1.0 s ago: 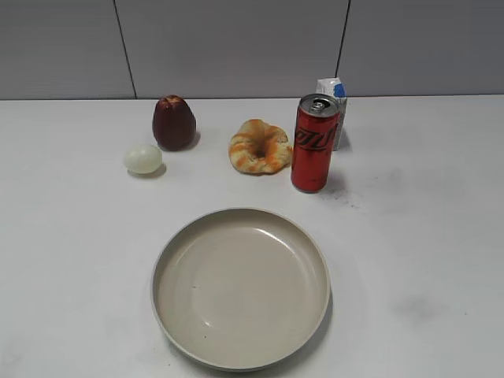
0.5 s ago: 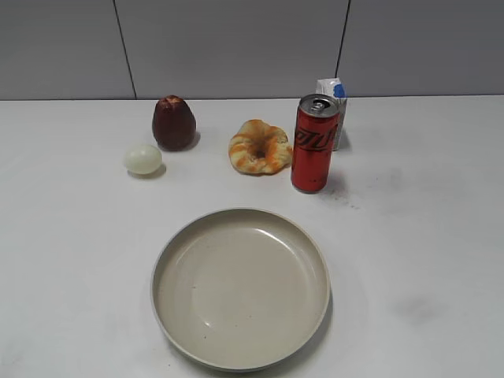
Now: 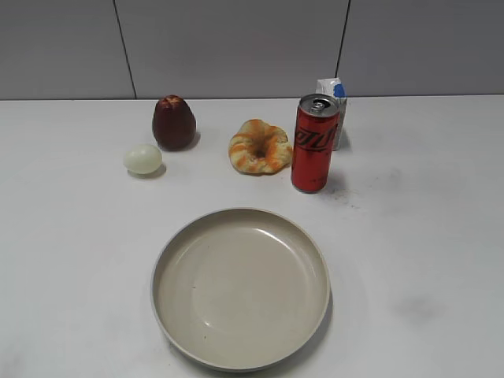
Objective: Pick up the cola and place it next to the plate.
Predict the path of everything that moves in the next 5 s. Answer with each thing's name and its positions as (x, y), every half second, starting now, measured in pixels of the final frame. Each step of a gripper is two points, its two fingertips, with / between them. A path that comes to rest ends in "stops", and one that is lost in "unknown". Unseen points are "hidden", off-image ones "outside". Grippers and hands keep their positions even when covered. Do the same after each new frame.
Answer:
red cola can: (314, 143) (314, 143) (314, 143) (314, 143) (314, 143) (314, 143) (309, 131) (261, 74) (147, 42) (120, 143) (100, 224)
robot's left gripper: outside outside (181, 36)/(226, 52) (289, 50)/(334, 61) (303, 90)/(345, 103) (305, 109)/(345, 122) (308, 117)/(339, 127) (267, 28)/(301, 42) outside (54, 168)/(95, 180) (63, 199)/(103, 208)

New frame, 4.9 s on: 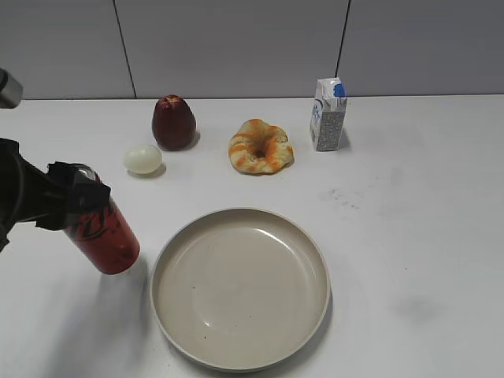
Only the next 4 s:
red cola can: (99, 220) (103, 237) (113, 243) (117, 247) stops
robot's left gripper: (62, 201)/(102, 210) (68, 220)/(108, 229) (75, 220)/(114, 228) (90, 225)/(130, 236) (85, 223)/(136, 238) outside outside stops

